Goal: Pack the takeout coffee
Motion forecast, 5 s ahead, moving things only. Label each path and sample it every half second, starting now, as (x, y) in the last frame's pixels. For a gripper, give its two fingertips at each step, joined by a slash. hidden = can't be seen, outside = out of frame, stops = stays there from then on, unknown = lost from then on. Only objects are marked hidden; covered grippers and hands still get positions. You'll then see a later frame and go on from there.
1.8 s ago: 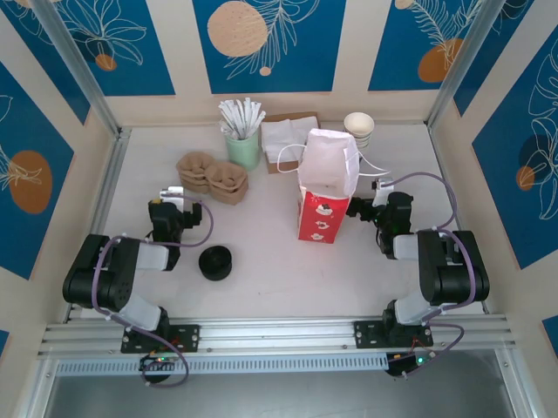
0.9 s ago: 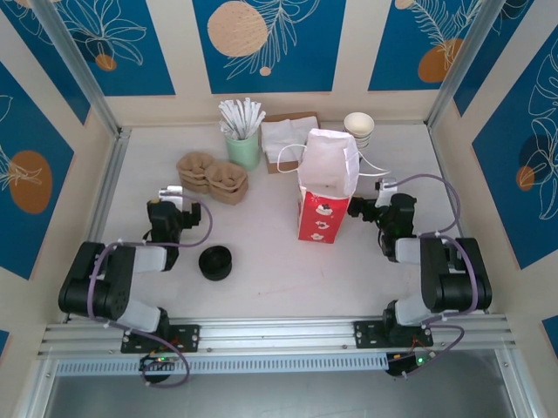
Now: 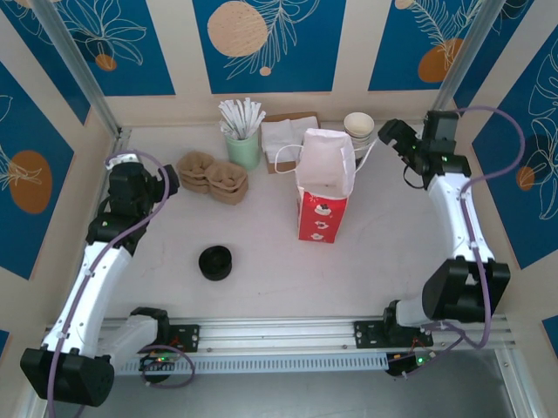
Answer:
green paper cup: (357, 129) (357, 129) (357, 129) (357, 129) (357, 129) (358, 120) (359, 108) (380, 81) (295, 186) (272, 237) (266, 251)
robot's left gripper: (131, 185)/(165, 171) (143, 187)/(176, 176) (143, 192)/(175, 180) (143, 194)/(176, 183) (141, 195)/(175, 184) (140, 197)/(173, 186) (139, 196)/(172, 184) (142, 189)/(175, 179) (154, 198)/(183, 191) (167, 239)/(192, 230) (177, 252)/(198, 244)
robot's right gripper: (386, 132)/(410, 152) (375, 121)/(393, 136) (370, 114)/(382, 122) (370, 119)/(381, 125) (371, 121)/(380, 126) (371, 126)/(373, 127) (378, 104)/(378, 105) (404, 82)/(405, 83) (320, 167)/(320, 166) (283, 236)/(283, 236) (283, 241)/(284, 241)

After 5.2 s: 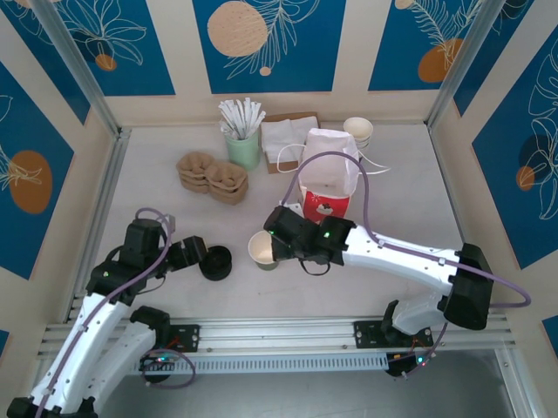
black cup lid: (215, 260) (215, 260) (215, 260) (215, 260) (215, 260) (215, 260) (216, 260) (218, 260) (217, 257) (216, 249) (230, 237)
robot's left gripper: (181, 254)/(203, 246) (186, 254)/(209, 246) (191, 257)/(207, 252) (193, 262)/(206, 258) (197, 265)/(207, 264) (197, 265)/(206, 264) (199, 264)/(207, 263) (202, 262)/(209, 261) (202, 262)/(206, 261) (199, 255)/(203, 254) (217, 236)/(220, 236)
robot's right gripper: (282, 241)/(282, 241) (284, 238)/(285, 238) (283, 239)/(285, 239) (279, 239)/(289, 239) (277, 232)/(293, 232) (280, 230)/(296, 230) (281, 230)/(298, 230) (282, 230)/(298, 230) (278, 233)/(295, 232) (266, 237)/(281, 236) (252, 231)/(268, 229)

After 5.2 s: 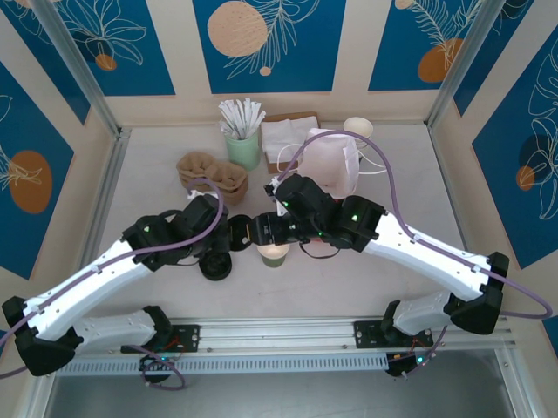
black cup lid: (237, 233) (242, 233) (245, 234) (249, 233) (260, 227) (284, 223) (297, 224) (298, 229) (299, 233) (279, 226) (259, 219)
robot's left gripper: (223, 233)/(226, 233) (229, 233)/(232, 233) (232, 233)/(235, 233) (233, 231)/(236, 231) (231, 214)/(249, 221) (261, 209)/(271, 234) (284, 222)/(285, 243) (286, 232)/(286, 241) (286, 236)/(286, 240) (287, 232)/(287, 234) (269, 226)/(269, 226)
robot's right gripper: (252, 232)/(267, 229) (254, 229)/(270, 226) (256, 227)/(267, 226) (261, 226)/(264, 226) (270, 218)/(273, 218) (299, 221)/(302, 222) (308, 228)/(310, 229) (309, 230)/(311, 231) (310, 233)/(313, 234) (315, 219)/(326, 225) (327, 224)/(337, 227)

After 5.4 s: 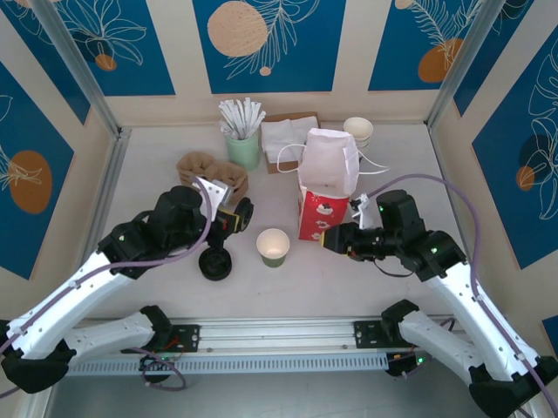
black cup lid: (243, 214) (251, 223) (260, 231) (268, 239) (268, 242) (269, 240) (272, 240) stops
robot's left gripper: (235, 217)/(235, 217) (248, 234)/(248, 234) (258, 232)/(258, 232) (257, 235)/(257, 235) (256, 240)/(258, 239) (255, 241)/(259, 239) (253, 247)/(259, 244) (253, 247)/(260, 244) (253, 250)/(262, 246) (248, 244)/(263, 240) (249, 242)/(265, 238)
robot's right gripper: (320, 241)/(329, 244) (308, 254)/(316, 258) (300, 246)/(308, 250) (295, 242)/(303, 247) (293, 242)/(301, 247) (292, 242)/(300, 247) stops

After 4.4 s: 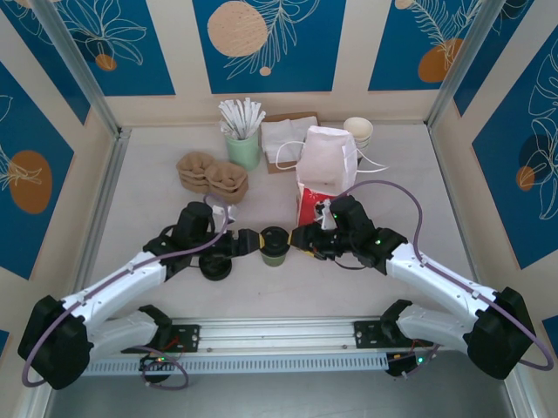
robot's left gripper: (249, 246)/(263, 242) (249, 241)/(265, 237) (251, 241)/(267, 237) (250, 243)/(265, 240) (250, 243)/(264, 240) (252, 243)/(263, 241) stops

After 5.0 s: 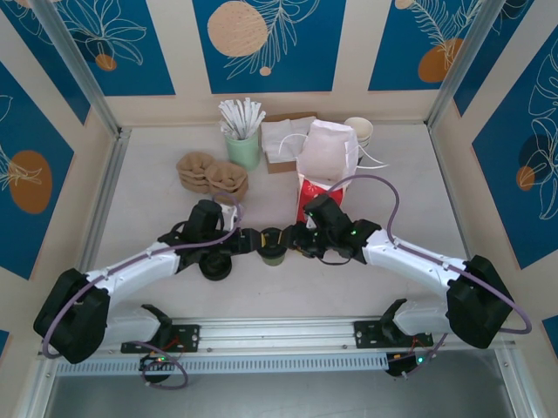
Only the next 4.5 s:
robot's left gripper: (255, 244)/(264, 242) (250, 247)/(261, 245) (248, 241)/(261, 238) (241, 240)/(255, 238) (234, 239)/(250, 237) (209, 223)/(231, 219) (186, 212)/(209, 201) (202, 201)/(219, 189) (214, 191)/(223, 182) (216, 185)/(222, 178)
robot's right gripper: (281, 241)/(290, 246) (280, 242)/(290, 246) (280, 242)/(291, 247) (273, 246)/(284, 250) (272, 245)/(284, 250) (283, 239)/(297, 244) (312, 229)/(325, 234) (343, 189)/(354, 196) (353, 181)/(361, 189) (356, 183)/(363, 192)

